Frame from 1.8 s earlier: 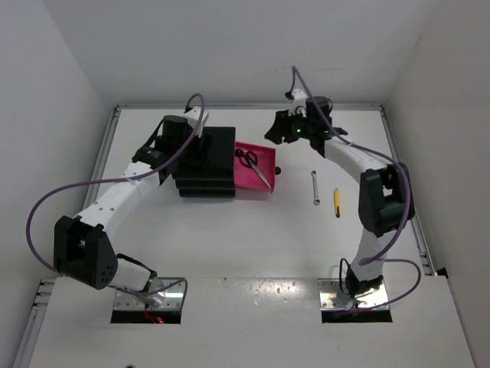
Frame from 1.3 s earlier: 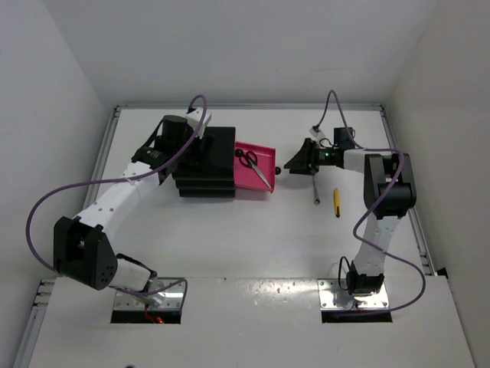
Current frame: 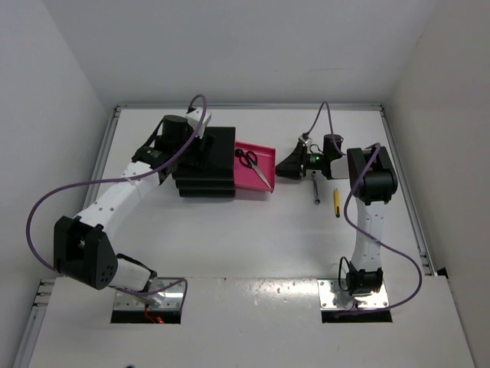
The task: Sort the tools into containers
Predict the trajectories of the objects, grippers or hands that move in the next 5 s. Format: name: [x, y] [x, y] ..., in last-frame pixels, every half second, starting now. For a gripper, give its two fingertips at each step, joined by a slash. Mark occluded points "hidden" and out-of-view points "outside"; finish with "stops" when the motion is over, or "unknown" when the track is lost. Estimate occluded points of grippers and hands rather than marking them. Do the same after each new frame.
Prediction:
pink middle drawer: [250, 166] [248, 165] [235, 163] [222, 163] [214, 163] [210, 163] stops
pink top drawer: [209, 153] [209, 153] [209, 153] [209, 153] [209, 153] [209, 153] [209, 153] [209, 153] [209, 153] [212, 153] [226, 154]
black-handled scissors: [256, 168] [254, 166] [242, 165] [229, 165] hidden hidden hidden hidden hidden hidden hidden
robot's right gripper: [276, 168]/[277, 174] [276, 166]/[276, 169] [264, 163]/[264, 166] [252, 163]/[252, 166] [240, 162]/[240, 165] [247, 170]/[249, 176] [255, 150]/[258, 152] [244, 154]/[247, 160] [239, 148]/[240, 155] [238, 153]/[238, 156] [257, 154]/[258, 156]

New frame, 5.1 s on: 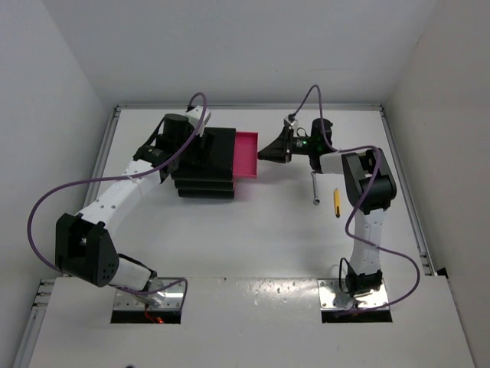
yellow utility knife: [337, 202] [337, 202] [337, 202] [337, 202] [337, 202] [338, 202] [318, 158] [267, 149] [249, 155] stops
robot's left gripper: [186, 144]/[207, 153] [186, 144]/[207, 153] [181, 144]/[204, 153] [165, 124]/[192, 133] [148, 129]/[177, 136] [146, 137]/[176, 144] [146, 139]/[176, 146] [150, 142]/[181, 150] [151, 140]/[181, 147] [163, 140]/[191, 149] [178, 142]/[201, 150]
robot's right gripper: [260, 154]/[261, 157] [261, 158]/[264, 167] [308, 140]/[317, 144] [333, 186]/[344, 188] [336, 205]/[348, 205] [336, 205]/[339, 205] [322, 169]/[322, 169] [263, 141]/[263, 141] [247, 154]/[255, 153] [259, 137]/[266, 136] [283, 158]/[287, 163]

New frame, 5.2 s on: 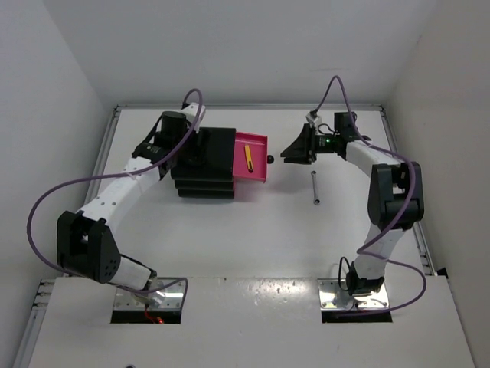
pink top drawer: [240, 156] [241, 156] [240, 155] [235, 155] [217, 154] [209, 153] stops
robot's left gripper: [180, 142]/[202, 149] [181, 140]/[204, 148] [183, 139]/[205, 146] [183, 139]/[205, 146] [184, 139]/[206, 146] [187, 139]/[209, 146] [171, 131]/[197, 138] [124, 153]/[151, 153] [107, 167]/[134, 164] [101, 169]/[128, 165] [102, 171]/[129, 167]
robot's right gripper: [282, 155]/[284, 160] [278, 160]/[280, 165] [270, 160]/[271, 165] [263, 158]/[264, 161] [245, 158]/[246, 161] [235, 158]/[237, 163] [262, 144]/[264, 148] [306, 189]/[315, 189] [314, 182]/[322, 181] [313, 190]/[321, 190] [315, 189]/[320, 189]

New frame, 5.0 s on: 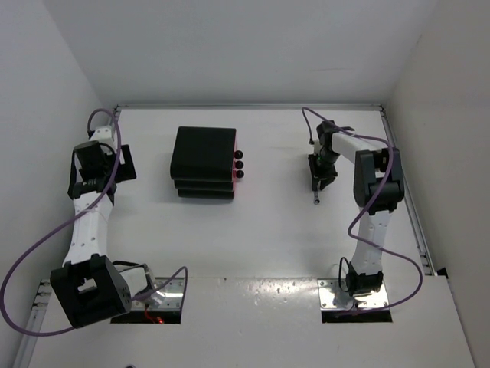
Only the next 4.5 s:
silver wrench: [315, 188] [315, 188] [315, 188] [284, 162] [229, 127] [209, 138] [206, 143] stops
robot's left gripper: [102, 171]/[129, 167] [102, 171]/[128, 167] [102, 171]/[128, 167] [110, 178]/[135, 175] [126, 178]/[149, 178] [133, 180]/[155, 181] [135, 180]/[157, 181] [135, 180]/[158, 181] [124, 164]/[151, 166] [124, 169]/[151, 171]
robot's right gripper: [315, 189]/[320, 189] [316, 189]/[319, 188] [316, 188]/[316, 188] [295, 139]/[295, 139] [228, 122]/[228, 122] [209, 138]/[209, 138] [208, 142]/[208, 142] [202, 147]/[212, 137] [225, 136]/[242, 120] [320, 178]/[342, 172]

